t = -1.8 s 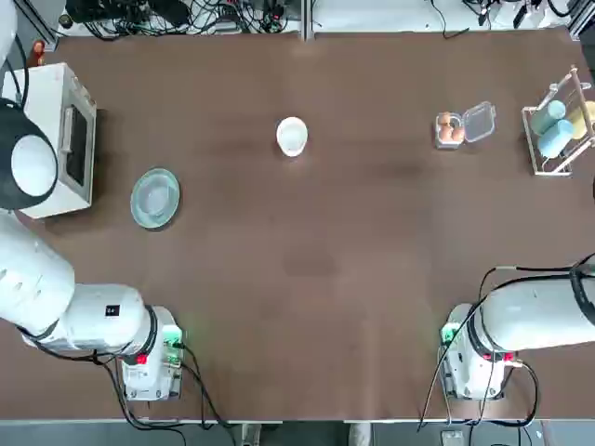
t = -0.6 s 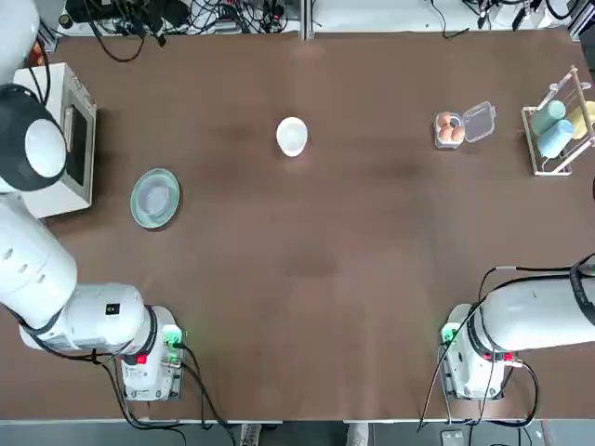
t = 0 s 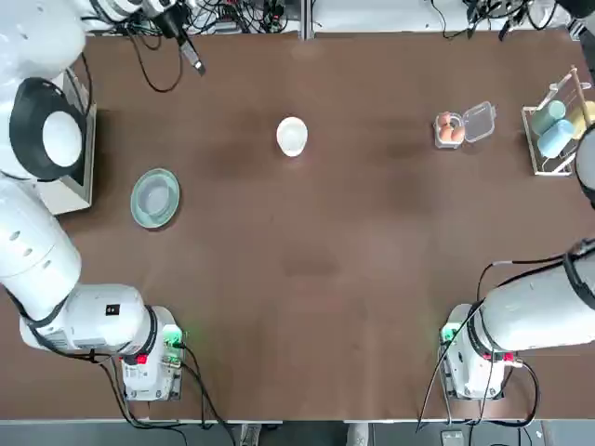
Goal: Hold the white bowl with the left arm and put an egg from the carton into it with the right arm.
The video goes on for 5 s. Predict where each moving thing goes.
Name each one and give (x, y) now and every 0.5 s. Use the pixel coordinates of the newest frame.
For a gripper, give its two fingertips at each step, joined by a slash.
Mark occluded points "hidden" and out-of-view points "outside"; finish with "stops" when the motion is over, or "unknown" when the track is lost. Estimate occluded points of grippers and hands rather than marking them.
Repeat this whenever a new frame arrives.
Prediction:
left gripper: (203, 73)/(205, 52) (226, 104)/(229, 84) (239, 119)/(243, 98) (250, 128)/(254, 104) (258, 127)/(261, 103) (262, 133)/(267, 110) (267, 138)/(272, 116) (269, 139)/(275, 115) (273, 142)/(280, 118) (274, 146)/(281, 122) (276, 148)/(282, 123)
right gripper: (469, 38)/(500, 40) (458, 56)/(485, 57) (450, 76)/(476, 77) (445, 96)/(468, 96) (441, 107)/(464, 107) (440, 111)/(462, 111) (439, 115)/(461, 115) stops

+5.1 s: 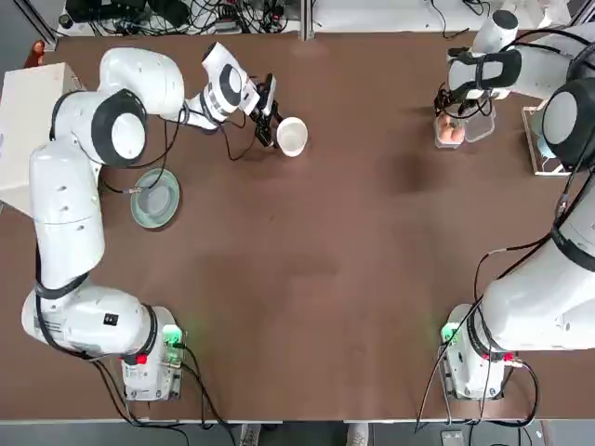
brown egg: (444, 119) (444, 119) (444, 119) (445, 119) (446, 120) (448, 115) (443, 97) (394, 93) (346, 95) (319, 114) (304, 124)
right gripper: (436, 117)/(457, 118) (436, 120)/(457, 120) (437, 121)/(455, 121) (439, 122)/(453, 122) (440, 121)/(453, 122) (442, 115)/(454, 116) (436, 96)/(449, 98) (388, 90)/(400, 95) (340, 91)/(352, 99) (313, 109)/(324, 118) (299, 120)/(310, 129)

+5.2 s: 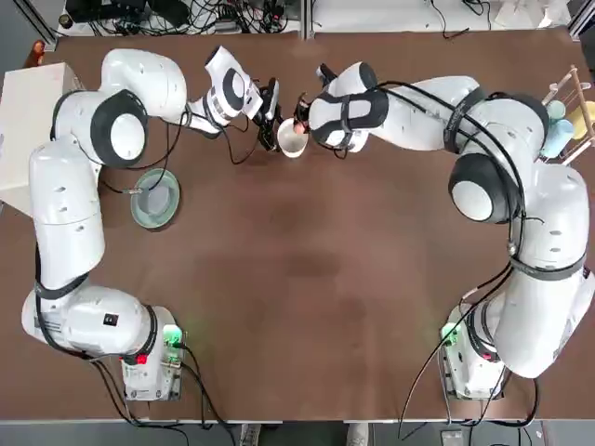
brown egg: (299, 127) (290, 135) (294, 130) stops
left gripper: (279, 151)/(284, 130) (279, 151)/(284, 130) (277, 150)/(284, 125) (266, 142)/(275, 116) (230, 109)/(235, 81) (204, 86)/(210, 59) (178, 63)/(185, 36) (163, 43)/(170, 19) (164, 39)/(170, 14) outside outside
right gripper: (295, 123)/(305, 132) (291, 121)/(306, 137) (303, 114)/(319, 132) (355, 86)/(374, 97) (416, 84)/(439, 81) (451, 53)/(480, 52) (486, 22)/(522, 22) stops

